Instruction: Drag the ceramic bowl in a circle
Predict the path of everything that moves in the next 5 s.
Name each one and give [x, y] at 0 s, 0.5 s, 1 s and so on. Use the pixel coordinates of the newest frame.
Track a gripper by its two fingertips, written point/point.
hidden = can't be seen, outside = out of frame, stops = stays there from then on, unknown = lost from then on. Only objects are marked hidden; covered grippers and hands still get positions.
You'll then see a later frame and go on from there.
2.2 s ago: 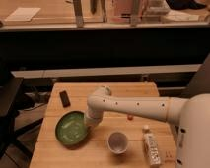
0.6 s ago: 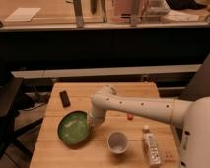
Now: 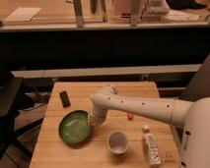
green ceramic bowl: [75, 127] [76, 127] [76, 126] [78, 125] [79, 124] [80, 124] [81, 124] [81, 125] [81, 125] [80, 125] [79, 125]
robot's right gripper: [91, 130]/[90, 129] [91, 129]/[90, 129] [92, 129]/[90, 128] [93, 128]/[91, 127] [94, 128]/[93, 127] [95, 128]/[94, 128] [97, 129]/[95, 129] [96, 129]/[94, 129] [96, 130]/[95, 129] [96, 131]/[94, 130] [93, 130]/[92, 130]

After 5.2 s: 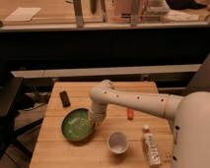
green ceramic bowl: [78, 125] [76, 124] [77, 124] [77, 124] [77, 123] [77, 123] [77, 123] [77, 122] stops
robot's right gripper: [93, 130]/[92, 129] [91, 130]/[89, 129] [92, 129]/[90, 129] [91, 129]/[90, 129] [91, 129]/[90, 129] [91, 130]/[90, 129] [91, 130]/[90, 129] [90, 130]/[89, 129] [90, 130]/[88, 129] stops

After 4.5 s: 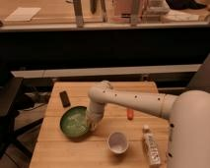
green ceramic bowl: [76, 122] [76, 121] [76, 121] [76, 120] [77, 119] [79, 119] [80, 118] [81, 118] [82, 119] [81, 119] [79, 119]

